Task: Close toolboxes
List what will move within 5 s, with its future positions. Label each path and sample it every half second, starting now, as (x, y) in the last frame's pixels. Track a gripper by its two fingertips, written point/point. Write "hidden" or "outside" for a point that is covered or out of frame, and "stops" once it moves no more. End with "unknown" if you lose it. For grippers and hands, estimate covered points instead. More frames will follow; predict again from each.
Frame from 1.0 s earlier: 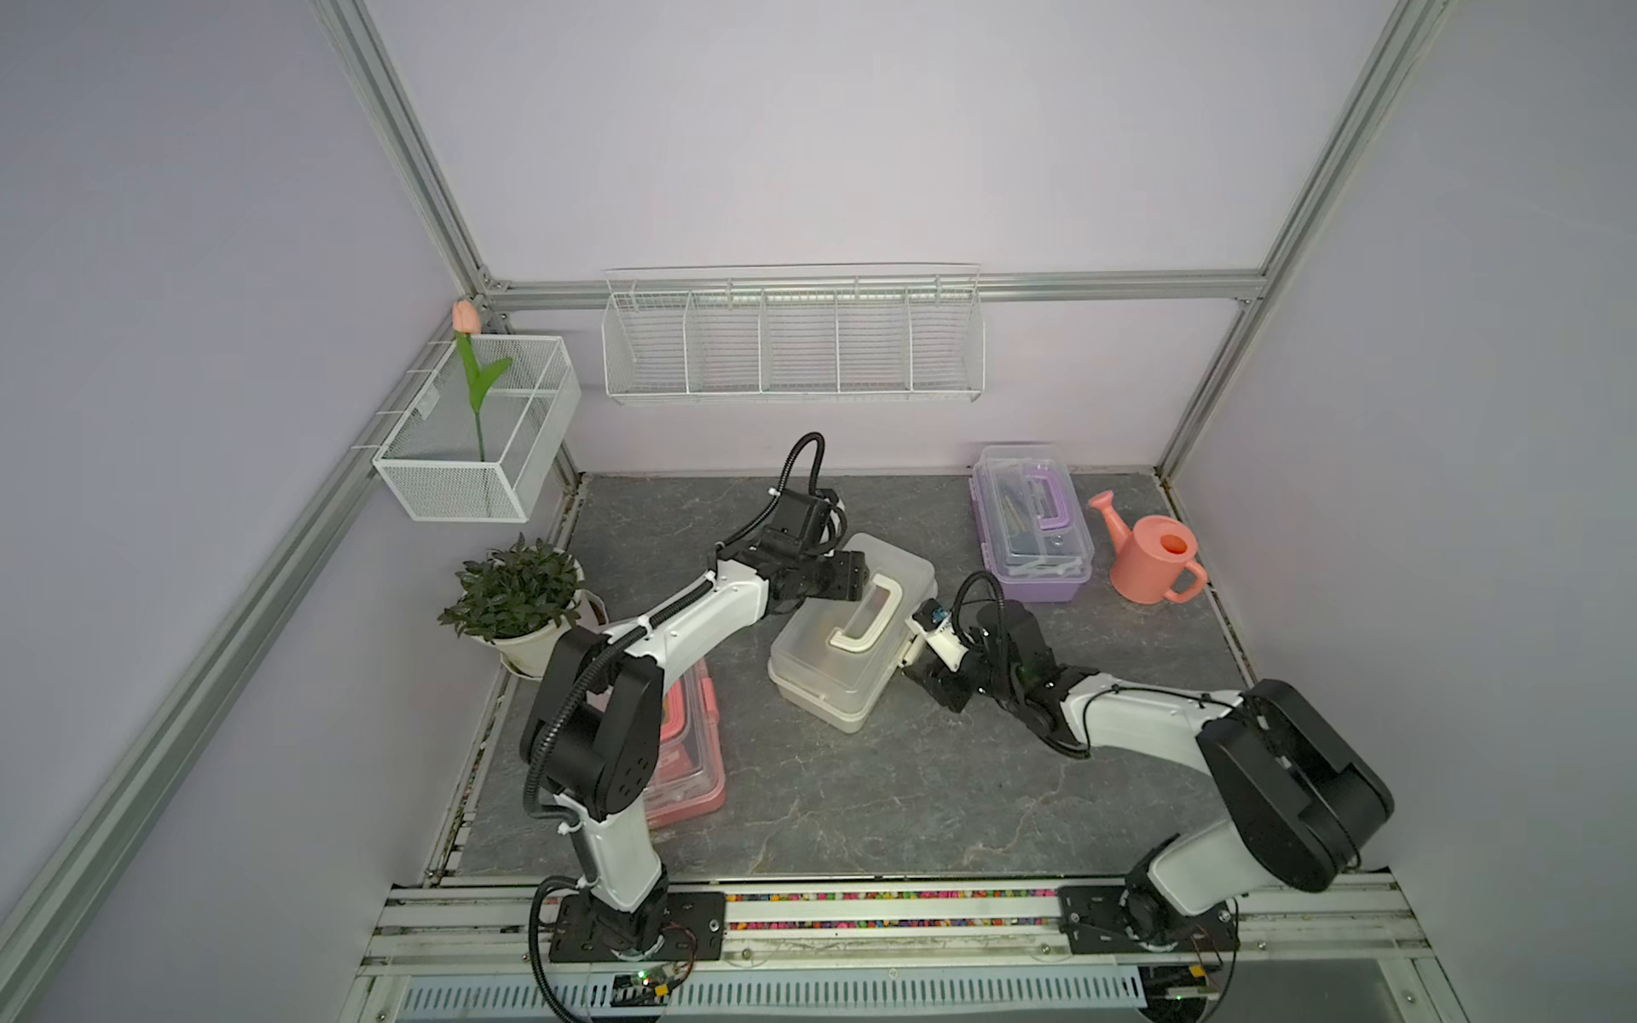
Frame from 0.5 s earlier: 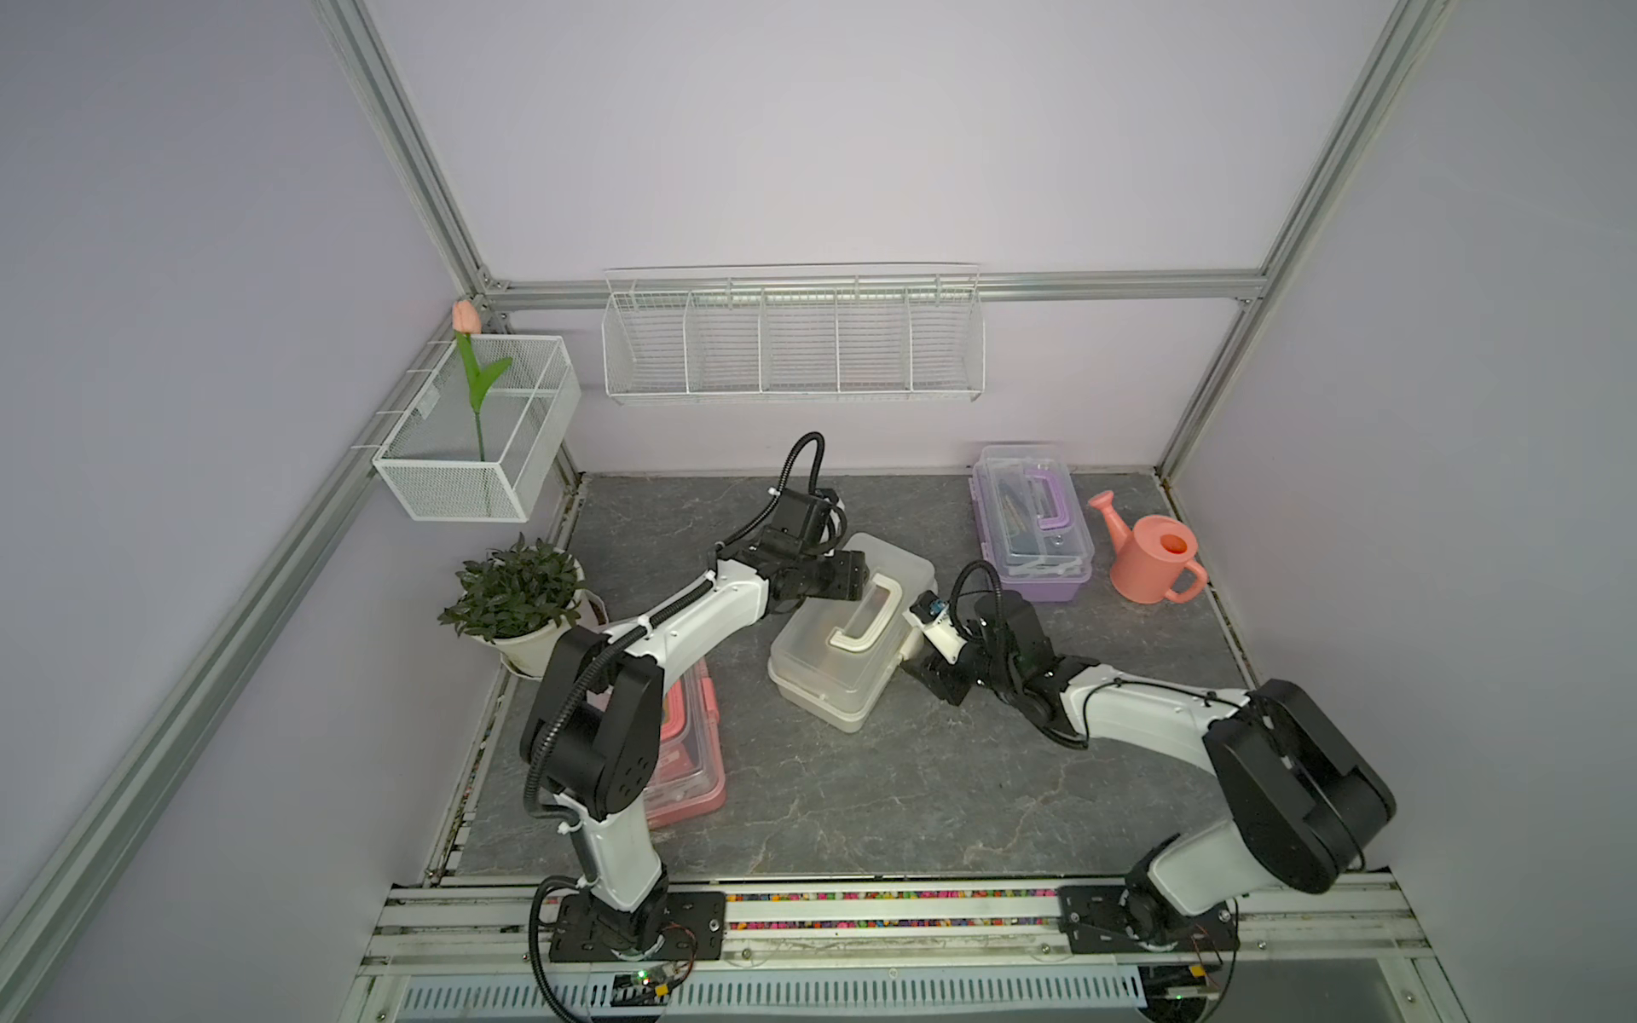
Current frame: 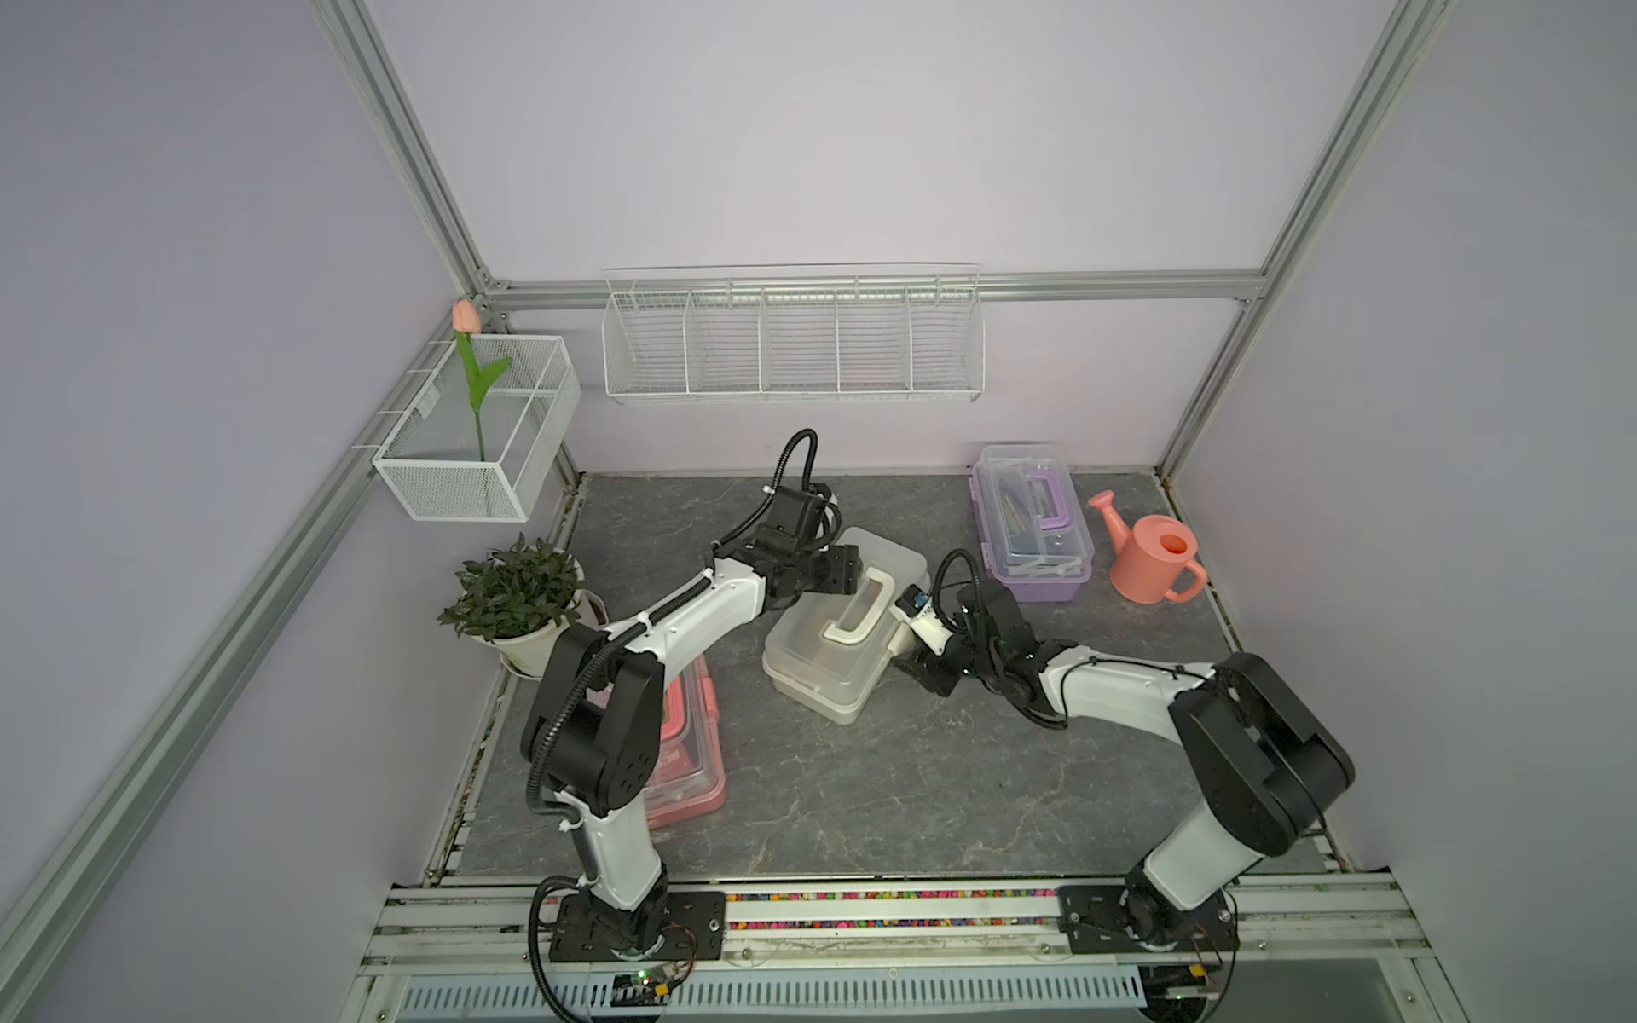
robot's left gripper: (821, 569)/(861, 572) (821, 569)/(861, 572) (815, 578)/(872, 582) (807, 593)/(864, 598) (816, 594)/(862, 598) (814, 594)/(861, 597) (809, 590)/(856, 592) (808, 589)/(854, 590) (765, 575)/(826, 573) (609, 604)/(678, 579) (578, 622)/(646, 595)
robot's right gripper: (893, 661)/(910, 638) (890, 661)/(906, 639) (899, 655)/(922, 627) (920, 646)/(941, 645) (903, 643)/(919, 649) (901, 636)/(912, 641) (896, 624)/(905, 630) (893, 621)/(902, 628) (963, 590)/(985, 594) (1071, 599)/(1117, 601) (1080, 619)/(1125, 622)

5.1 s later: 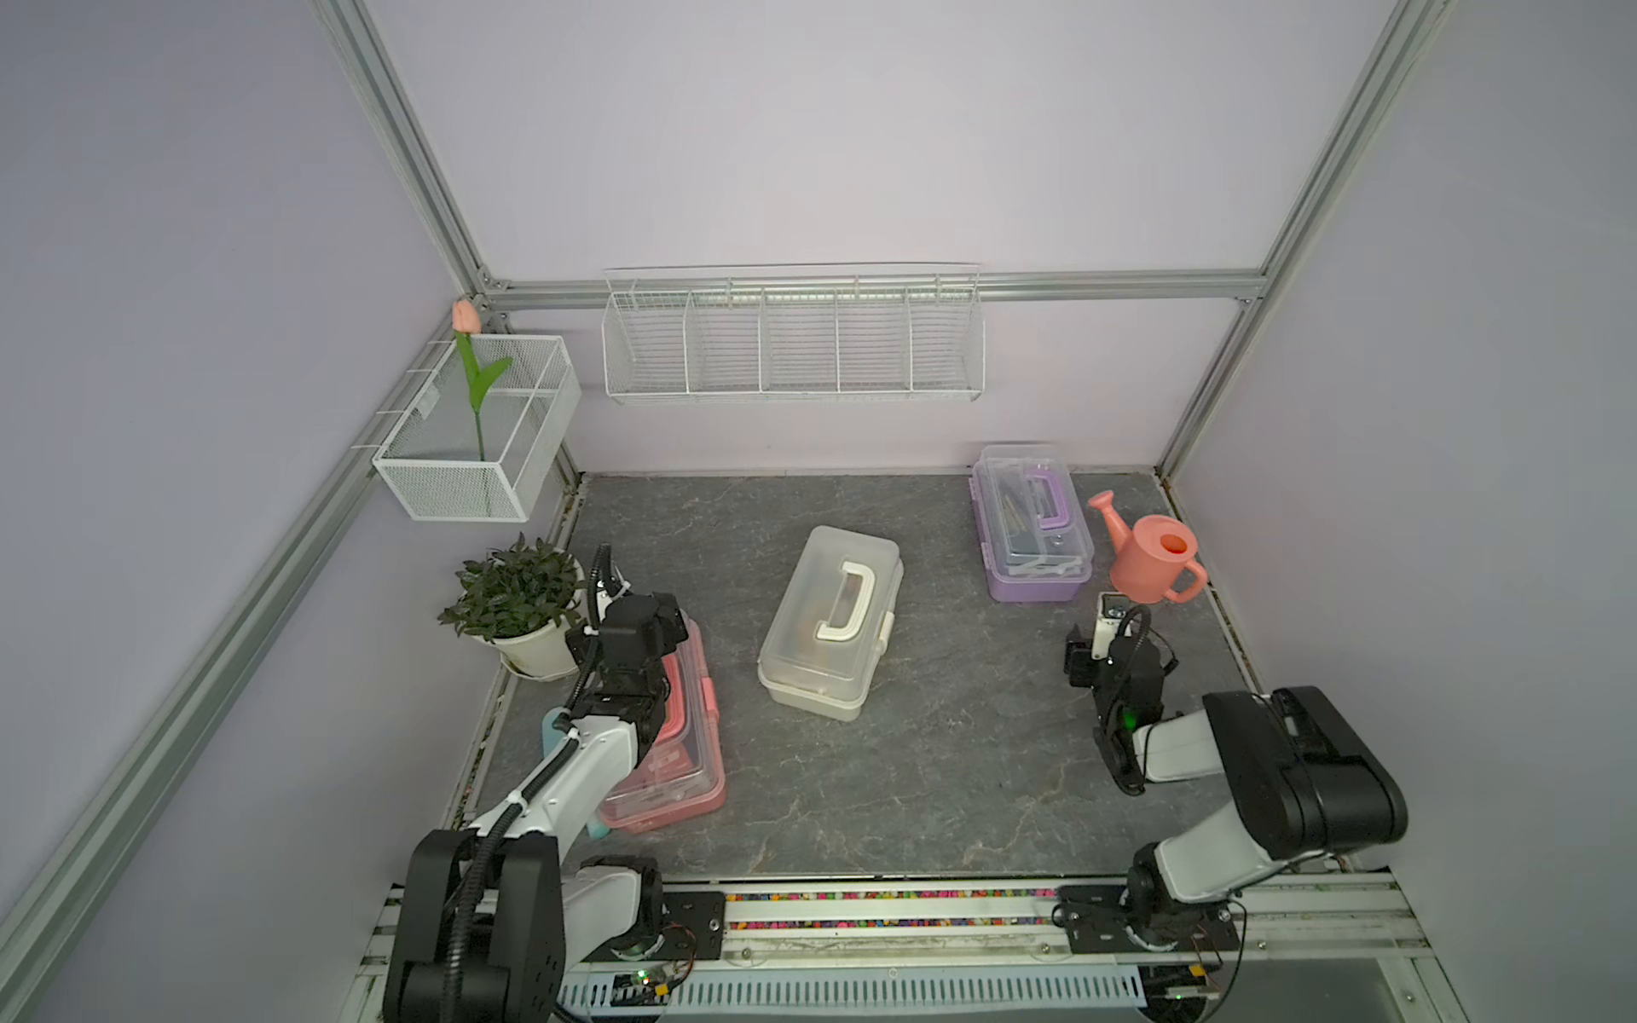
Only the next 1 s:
robot's left gripper: (586, 623)/(653, 599) (615, 590)/(681, 577) (617, 582)/(683, 569)

